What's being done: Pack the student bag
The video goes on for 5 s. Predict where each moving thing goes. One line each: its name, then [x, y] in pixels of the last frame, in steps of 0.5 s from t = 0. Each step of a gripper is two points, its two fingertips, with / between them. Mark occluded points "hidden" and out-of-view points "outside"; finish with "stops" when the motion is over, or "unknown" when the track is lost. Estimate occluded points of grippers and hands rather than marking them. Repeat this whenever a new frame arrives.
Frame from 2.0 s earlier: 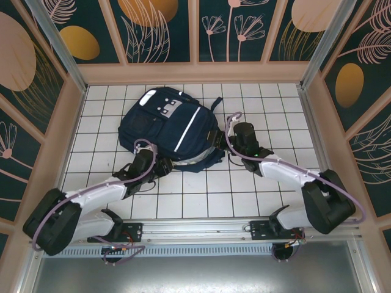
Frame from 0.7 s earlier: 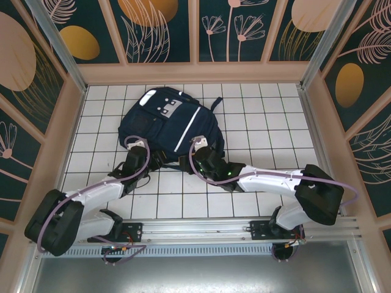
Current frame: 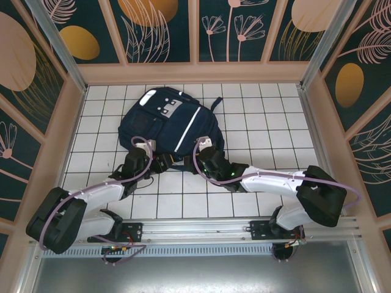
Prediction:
robot's left gripper: [165, 159]/[172, 158] [158, 155]/[165, 153] [163, 157]/[170, 155] [162, 167]/[168, 165] [152, 169]/[160, 166] [161, 167]/[170, 164] [147, 159]/[160, 154] [140, 156]/[152, 149] [154, 154]/[155, 154] [161, 155]/[164, 153] [153, 152]/[160, 148]
robot's right gripper: [187, 158]/[195, 156] [184, 158]/[193, 156] [184, 158]/[193, 156] [185, 159]/[193, 156] [187, 159]/[196, 157] [189, 160]/[199, 158] [193, 159]/[203, 157] [196, 164]/[206, 163] [206, 149]/[215, 151] [200, 155]/[211, 155] [174, 165]/[180, 164]

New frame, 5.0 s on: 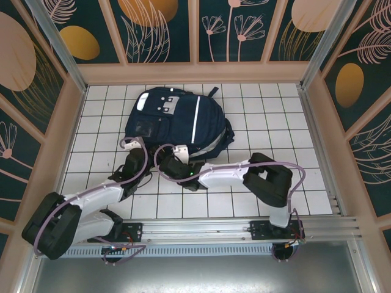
robot's left gripper: [153, 152]/[160, 148] [148, 154]/[155, 150] [147, 155]/[155, 151] [154, 160]/[163, 155] [161, 157]/[164, 154] [157, 154]/[157, 153] [150, 155]/[151, 155] [142, 157]/[147, 153] [177, 167]/[183, 162] [194, 162]/[199, 158] [174, 158]/[174, 158]
robot's right gripper: [174, 165]/[180, 164] [176, 163]/[181, 163] [179, 163]/[181, 163] [181, 164]/[181, 164] [180, 165]/[180, 165] [184, 164]/[185, 164] [201, 163]/[202, 163] [205, 162]/[205, 162] [203, 164]/[204, 164] [203, 167]/[203, 167] [209, 163]/[209, 163]

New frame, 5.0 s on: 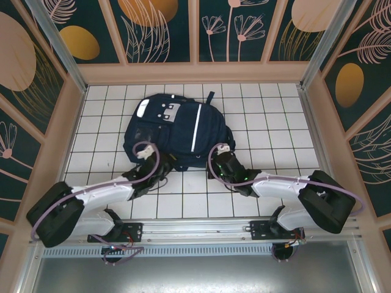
navy blue backpack: [178, 131] [181, 132] [178, 132] [176, 132] [168, 132] [154, 132] [148, 132] stops
robot's left gripper: [172, 158]/[173, 158] [165, 164]/[169, 160] [187, 173]/[193, 166] [189, 164]/[189, 164] [170, 161]/[170, 161] [143, 166]/[143, 166] [137, 167]/[140, 162] [135, 168]/[140, 162] [135, 168]/[140, 162] [145, 167]/[150, 160] [167, 172]/[173, 164]
robot's right gripper: [209, 163]/[209, 163] [214, 160]/[215, 160] [207, 165]/[207, 165] [203, 167]/[203, 167] [201, 163]/[201, 163] [216, 157]/[216, 157] [192, 161]/[197, 159] [181, 166]/[185, 164] [182, 164]/[182, 164] [185, 164]/[185, 164] [182, 166]/[182, 166]

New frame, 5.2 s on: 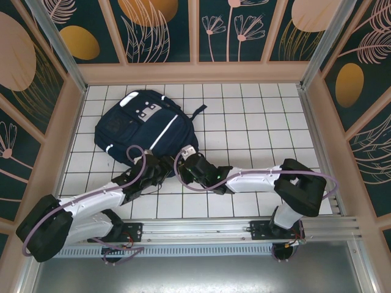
navy blue backpack: [148, 133] [146, 134] [150, 135] [164, 131] [167, 129] [167, 129] [167, 129] [167, 129] [165, 130] [163, 132] [165, 135]
robot's left gripper: [167, 170]/[174, 161] [164, 165]/[165, 165] [155, 169]/[155, 169] [146, 157]/[146, 157] [139, 160]/[148, 153] [164, 165]/[172, 158] [165, 165]/[169, 160] [165, 163]/[168, 160] [165, 161]/[165, 161] [149, 165]/[149, 165] [141, 168]/[141, 168]
robot's right gripper: [181, 167]/[181, 167] [186, 162]/[186, 162] [198, 151]/[199, 151] [214, 150]/[214, 150] [214, 155]/[215, 155] [208, 155]/[211, 154] [196, 164]/[202, 161] [187, 162]/[193, 159] [193, 160]/[193, 160] [200, 153]/[200, 153] [204, 143]/[204, 143]

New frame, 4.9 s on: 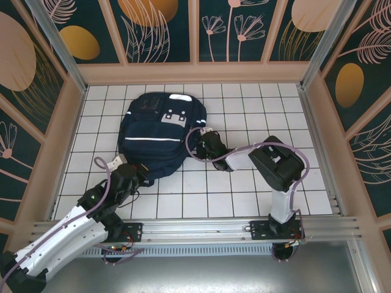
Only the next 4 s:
navy blue backpack: [161, 135] [182, 137] [203, 139] [208, 140] stops
robot's left gripper: [143, 168]/[144, 168] [151, 161]/[151, 160] [161, 144]/[163, 142] [151, 147]/[169, 138] [129, 127]/[151, 119] [97, 134]/[118, 123] [95, 140]/[116, 132] [99, 139]/[121, 132] [99, 138]/[121, 131]
robot's right gripper: [202, 145]/[202, 145] [216, 139]/[216, 139] [244, 142]/[244, 142] [247, 135]/[264, 140] [258, 120]/[280, 127] [274, 131]/[295, 139] [273, 130]/[294, 137] [270, 131]/[290, 137] [270, 131]/[290, 137]

